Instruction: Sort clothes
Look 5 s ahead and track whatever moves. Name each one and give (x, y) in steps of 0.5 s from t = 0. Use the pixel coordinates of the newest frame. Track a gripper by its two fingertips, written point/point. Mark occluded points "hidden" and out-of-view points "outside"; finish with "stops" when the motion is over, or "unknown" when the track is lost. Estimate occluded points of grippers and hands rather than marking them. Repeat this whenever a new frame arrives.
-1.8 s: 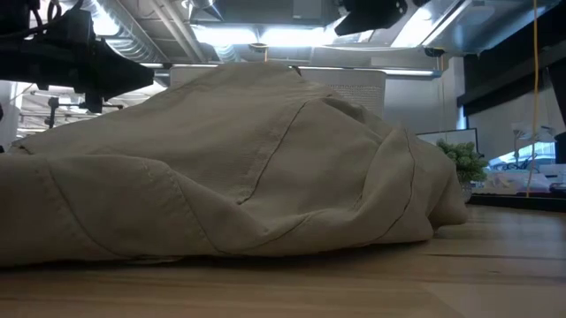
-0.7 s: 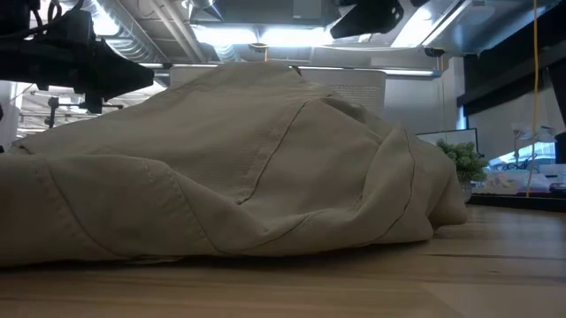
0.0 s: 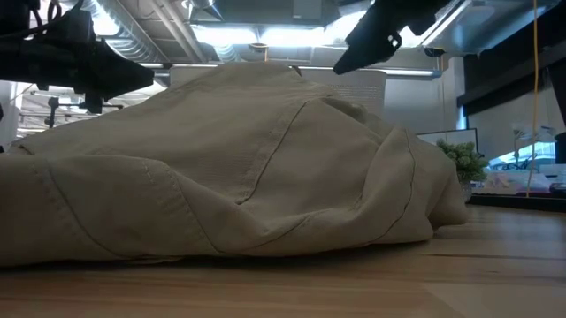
beige trousers: (228, 173) (228, 173) (226, 174) (225, 174) (223, 175) (223, 175) (223, 175) (225, 170) (228, 162) (239, 137) (243, 131)
right gripper: (335, 72)/(346, 41) (307, 78)/(301, 57) (307, 94)/(292, 75) (307, 110)/(284, 92) (308, 125)/(276, 110) (308, 125)/(276, 110) (308, 125)/(276, 110) (308, 125)/(289, 115) (306, 116)/(298, 109) (300, 67)/(291, 60) (300, 34)/(292, 27)

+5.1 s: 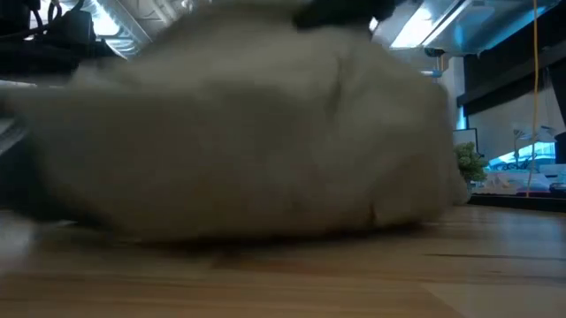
beige trousers: (244, 131) (232, 161) (232, 167) (232, 173) (246, 150) (282, 83) (318, 16) (330, 42) (341, 69) hidden hidden
black garment: (181, 155) hidden hidden hidden hidden hidden (190, 145) (199, 147) (207, 150) stops
pink checked shirt: hidden hidden hidden hidden hidden hidden (323, 190) (314, 192) (304, 194) stops
right gripper: (301, 28)/(293, 21) (290, 50)/(281, 44) (287, 66)/(278, 60) (283, 81)/(274, 75) (281, 90)/(272, 85) outside outside outside (317, 64)/(310, 60) (334, 101)/(327, 97) (314, 96)/(298, 93)

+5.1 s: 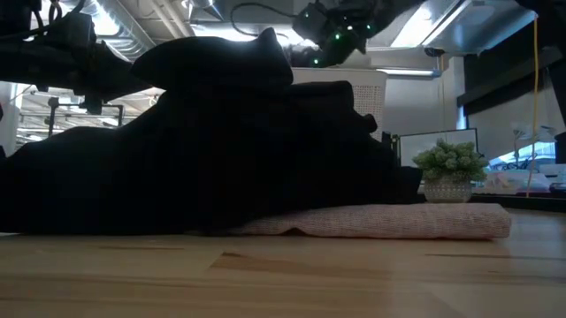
right gripper: (310, 95)/(292, 92) (297, 73)/(283, 64) (293, 40)/(287, 27) outside outside outside outside outside outside (317, 76)/(313, 67) (312, 85)/(302, 78)

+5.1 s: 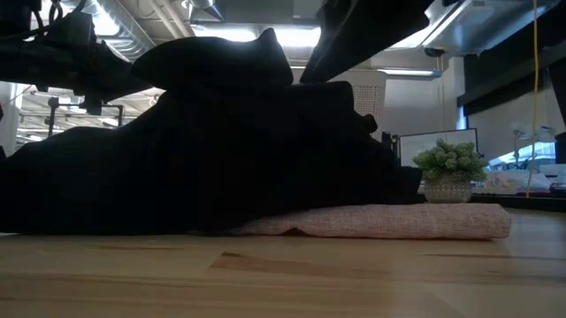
black garment: (209, 150) (208, 152) (208, 162) (210, 168) (241, 122) (271, 63) (293, 35) (305, 55) (305, 64) stops
pink checked shirt: (302, 194) (302, 195) (299, 196) (290, 195) (294, 193) stops
right gripper: (311, 87)/(300, 81) (311, 105)/(289, 99) (316, 156)/(282, 143) (302, 173)/(286, 166) (291, 69)/(282, 64) outside outside (305, 31)/(298, 27) (307, 51)/(299, 46) (310, 53)/(302, 48) (315, 56)/(303, 49)

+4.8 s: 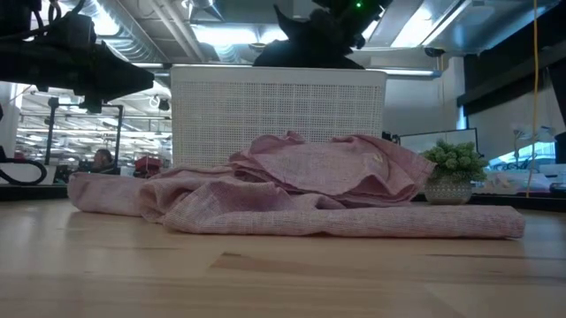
left gripper: (154, 74)/(153, 86) (154, 74)/(153, 86) (152, 55)/(152, 67) (151, 54)/(151, 66) (151, 57)/(151, 69) (151, 59)/(151, 71) (151, 60)/(151, 72) (151, 61)/(151, 74) stops
right gripper: (312, 55)/(304, 49) (319, 58)/(301, 48) (305, 31)/(289, 18) outside outside (314, 46)/(315, 23) (310, 61)/(310, 44) (296, 89)/(295, 77) (262, 153)/(252, 144) (285, 174)/(258, 161) (287, 190)/(261, 179)

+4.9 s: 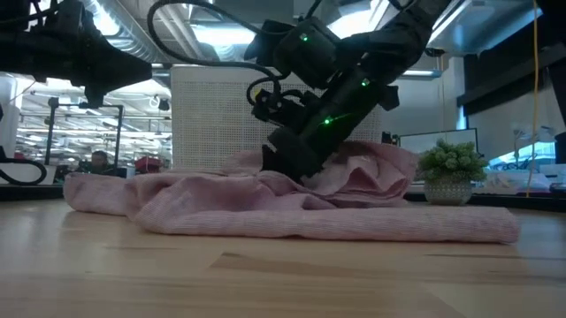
pink checked shirt: (290, 197) (290, 197) (289, 196) (283, 143) (269, 39) (302, 36) (302, 81) (303, 80) stops
left gripper: (151, 64)/(151, 77) (151, 65)/(151, 78) (151, 67)/(151, 79) (151, 69)/(150, 81) (151, 70)/(150, 82) (151, 70)/(150, 82) (151, 70)/(150, 82) (151, 70)/(150, 82) (151, 68)/(150, 80) (149, 62)/(148, 73) (147, 57)/(146, 66)
right gripper: (288, 191)/(259, 178) (281, 187)/(270, 181) (279, 185)/(269, 179) (299, 85)/(290, 79) outside (307, 30)/(299, 26) (308, 96)/(297, 91) (304, 81)/(289, 73) (325, 46)/(315, 33) (373, 54)/(367, 44) (422, 63)/(420, 55)

